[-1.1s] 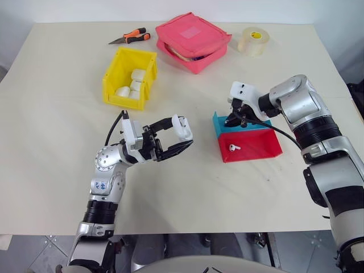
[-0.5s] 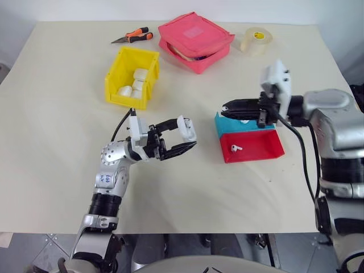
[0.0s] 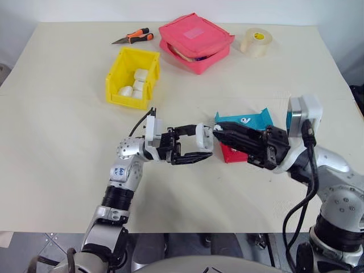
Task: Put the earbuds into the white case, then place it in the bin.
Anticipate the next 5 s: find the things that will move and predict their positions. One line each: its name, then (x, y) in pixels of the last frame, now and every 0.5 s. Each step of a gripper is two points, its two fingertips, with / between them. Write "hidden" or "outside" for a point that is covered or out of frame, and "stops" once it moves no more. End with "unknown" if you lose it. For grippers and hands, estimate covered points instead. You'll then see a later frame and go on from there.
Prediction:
white earbud charging case: (204, 138) (205, 136) (208, 138) (211, 140) (208, 140) (207, 139) (207, 139) (206, 137) (206, 138) (209, 141) (210, 145)
white earbud: (217, 128) (209, 137) (214, 141) (219, 145) (216, 143) (213, 144) (212, 145) (211, 143) (211, 144) hidden hidden
left gripper: (208, 127)/(213, 154) (209, 127)/(215, 154) (212, 129)/(217, 156) (214, 132)/(218, 159) (212, 131)/(217, 158) (211, 129)/(216, 156) (211, 129)/(216, 156) (209, 127)/(214, 153) (209, 128)/(215, 155) (212, 131)/(216, 158) (215, 135)/(212, 158)
right gripper: (217, 123)/(213, 132) (208, 133)/(204, 140) (214, 136)/(210, 145) (219, 139)/(215, 149) (216, 138)/(212, 147) (212, 139)/(208, 148) (211, 139)/(207, 150) (210, 136)/(204, 156) (209, 133)/(203, 153) (221, 123)/(214, 141) (232, 129)/(226, 139)

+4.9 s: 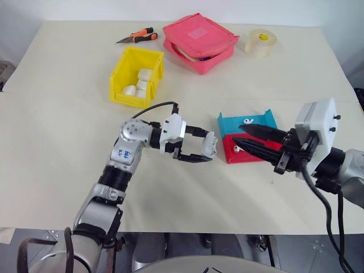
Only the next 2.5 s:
white earbud charging case: (209, 145) (212, 143) (209, 124) (164, 75) (138, 77) (133, 82)
left gripper: (214, 135)/(212, 159) (218, 134)/(213, 155) (212, 112)/(212, 137) (160, 67)/(174, 82) (129, 64)/(151, 78) (114, 84)/(134, 105)
right gripper: (239, 126)/(232, 138) (204, 140)/(201, 144) (234, 133)/(233, 136) (253, 132)/(243, 148) (260, 118)/(246, 144) (274, 121)/(262, 145)

